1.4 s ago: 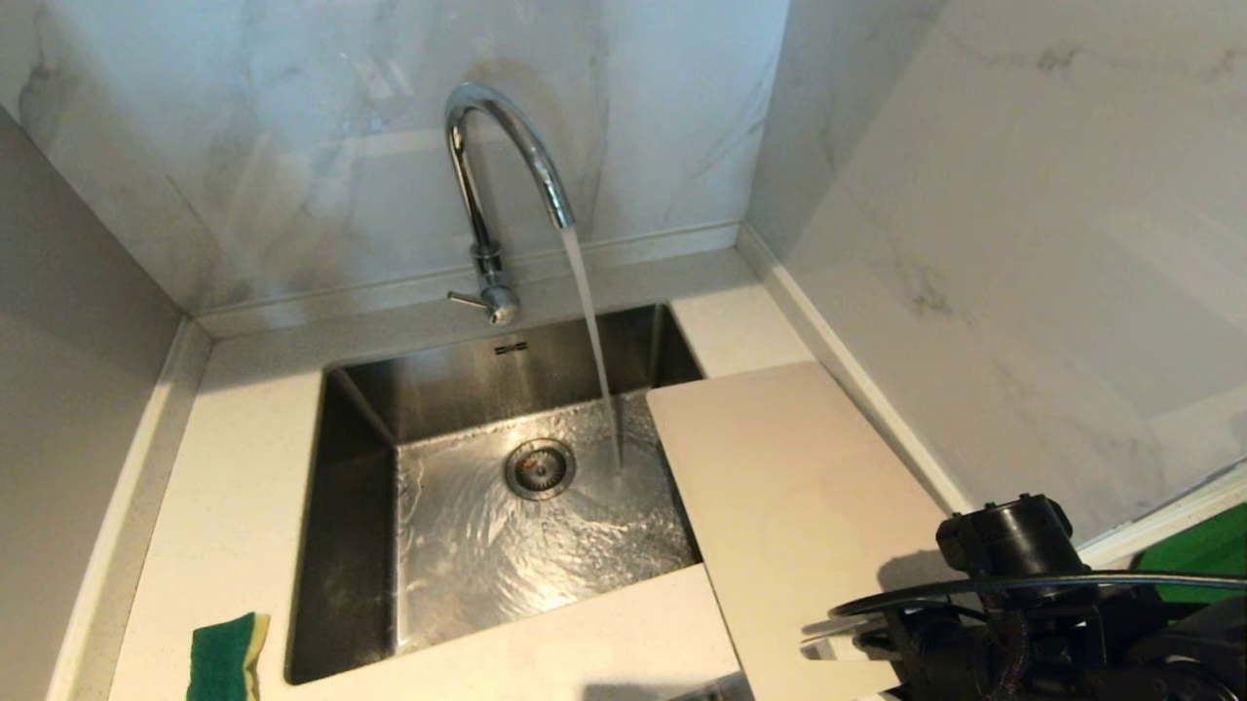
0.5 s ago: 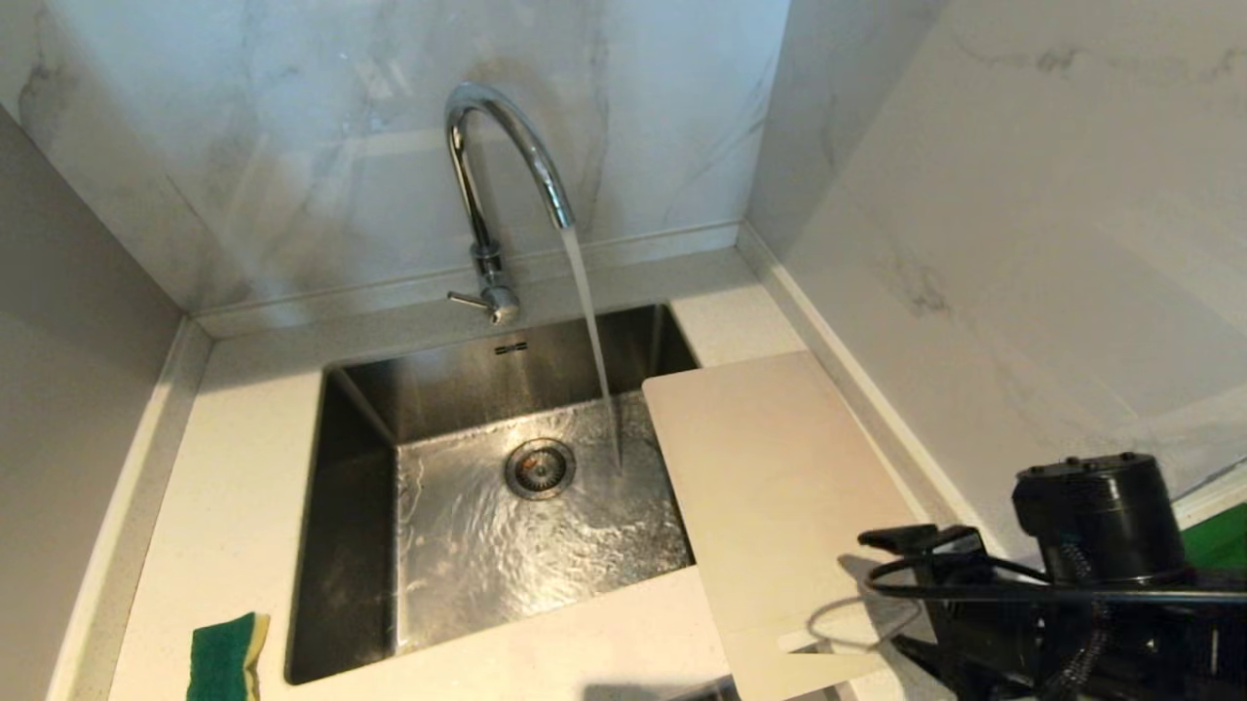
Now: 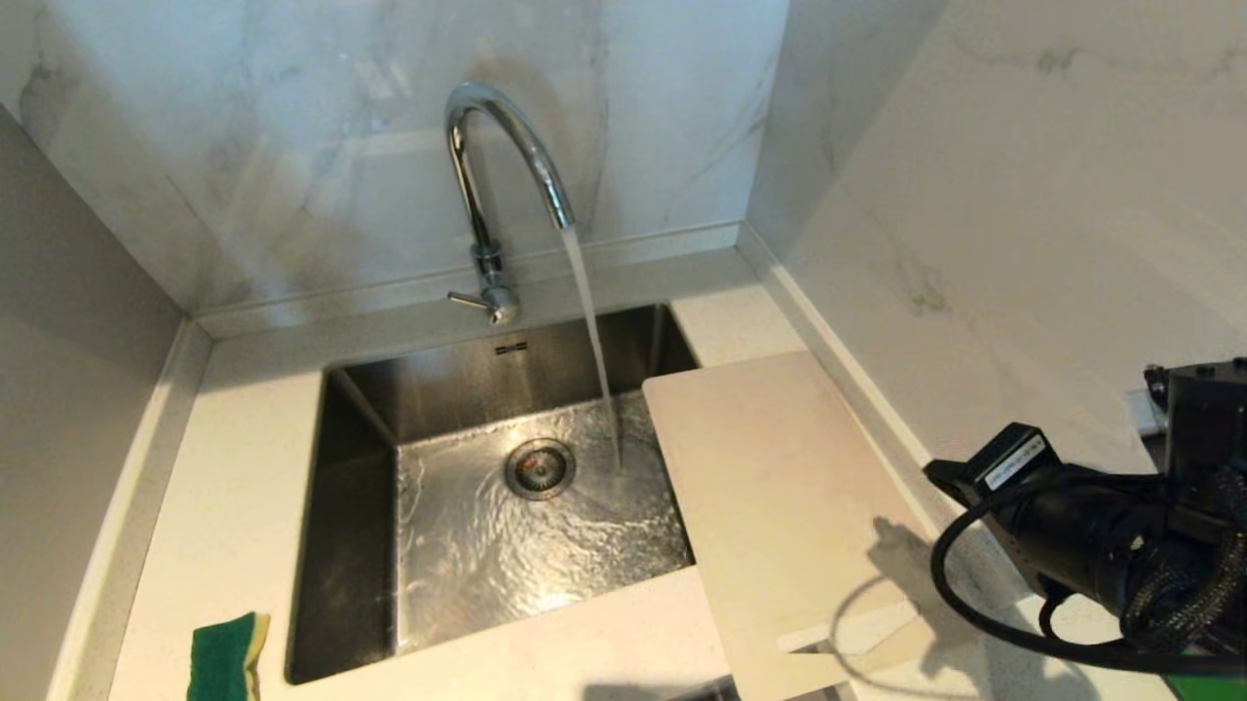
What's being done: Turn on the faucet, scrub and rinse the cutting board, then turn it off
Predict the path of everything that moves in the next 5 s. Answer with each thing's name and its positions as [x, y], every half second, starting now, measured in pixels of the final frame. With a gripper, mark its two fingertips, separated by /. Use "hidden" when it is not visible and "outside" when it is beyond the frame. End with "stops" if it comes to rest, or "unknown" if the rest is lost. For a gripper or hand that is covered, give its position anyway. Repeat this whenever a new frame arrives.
robot's right gripper: [935, 473]/[945, 489] [1012, 453]/[1014, 454] [1150, 546]/[1152, 547] outside outside outside outside outside outside outside outside

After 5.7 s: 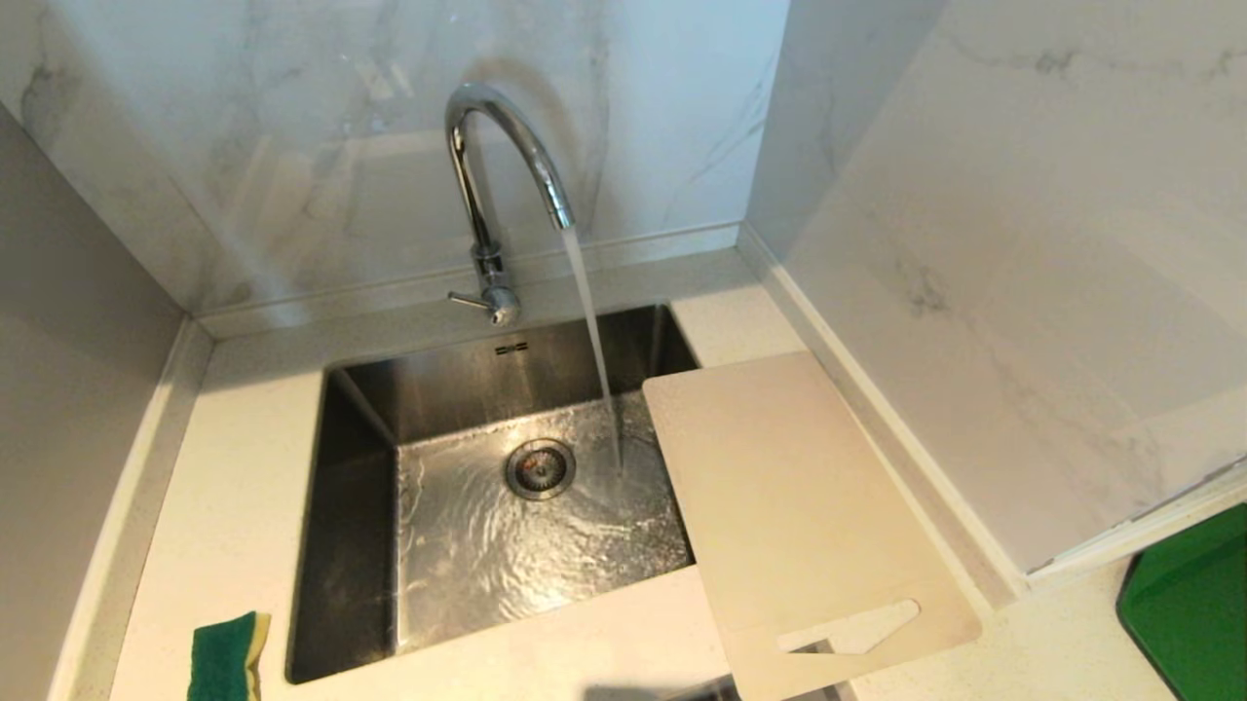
robot's left gripper: outside outside outside [291, 332]/[293, 333] [408, 346]/[409, 346] [456, 339]/[458, 339] [465, 323]/[467, 323] [475, 302]/[476, 303] [475, 296]/[477, 296] [447, 269]/[448, 269] [439, 257]/[441, 257]

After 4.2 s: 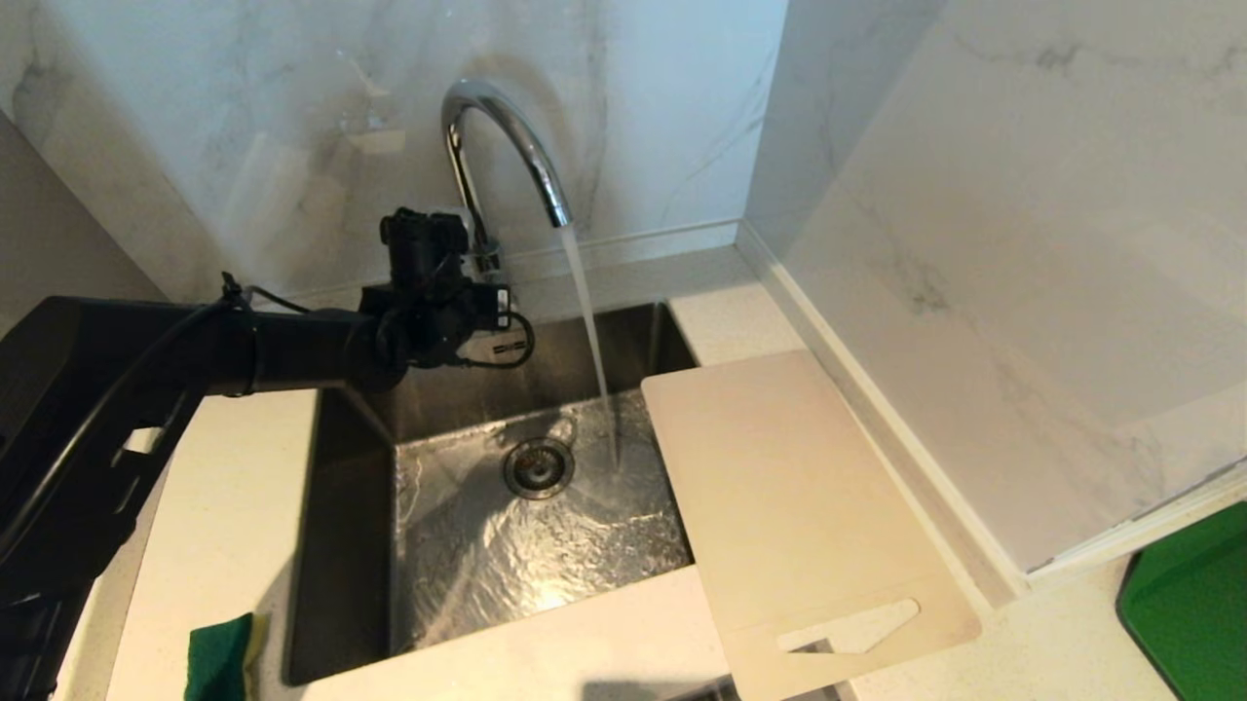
robot's left gripper: [466, 289]/[468, 289] [445, 271]/[447, 271] [433, 236]/[434, 236] [440, 257]/[442, 257] [446, 290]/[448, 290] [452, 295]/[454, 296] [461, 277]/[463, 277] [467, 303]/[469, 303] [461, 311]/[462, 311] [464, 306]/[466, 306] [462, 299]/[463, 300]

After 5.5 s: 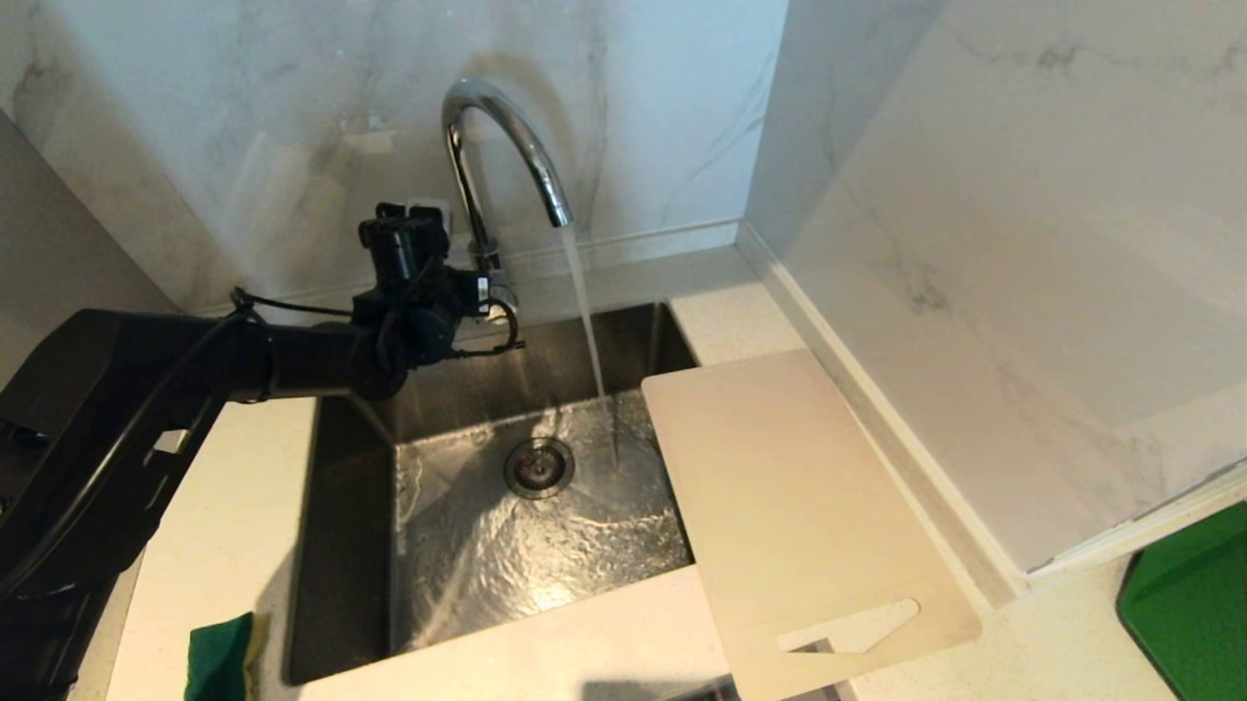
robot's left gripper: [453, 270]/[455, 270] [449, 269]/[451, 269] [441, 255]/[443, 255] [433, 246]/[434, 246] [450, 263]/[451, 263] [459, 267]/[460, 267] [460, 266]/[461, 266] [464, 260]/[465, 260] [465, 279]/[467, 279] stops

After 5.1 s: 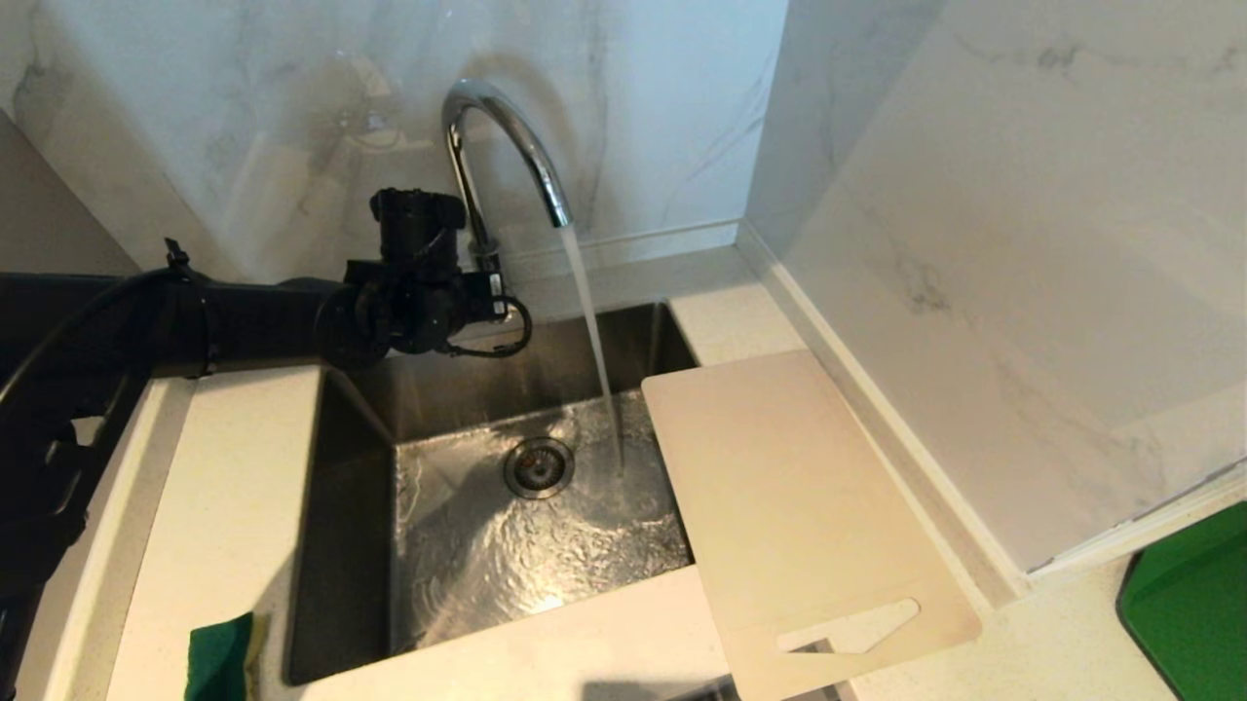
robot's left gripper: [470, 288]/[471, 288] [465, 291]/[467, 291] [467, 287]/[468, 287] [470, 288]/[471, 288] [471, 280]/[472, 280] [472, 286]/[473, 286] [470, 283]/[472, 283] [458, 283]/[460, 283] [334, 302]/[336, 301] [139, 330]/[142, 330] [9, 476]/[12, 476]

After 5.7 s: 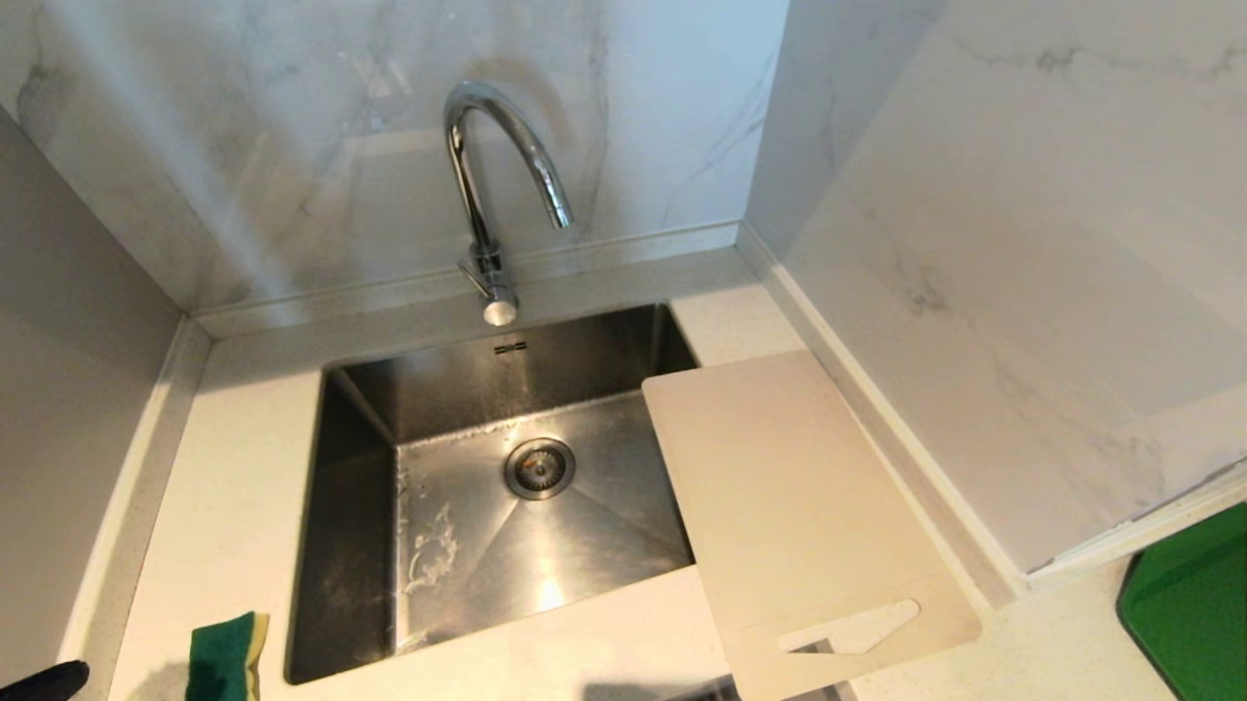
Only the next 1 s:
robot's left gripper: [70, 675]/[73, 676] outside outside

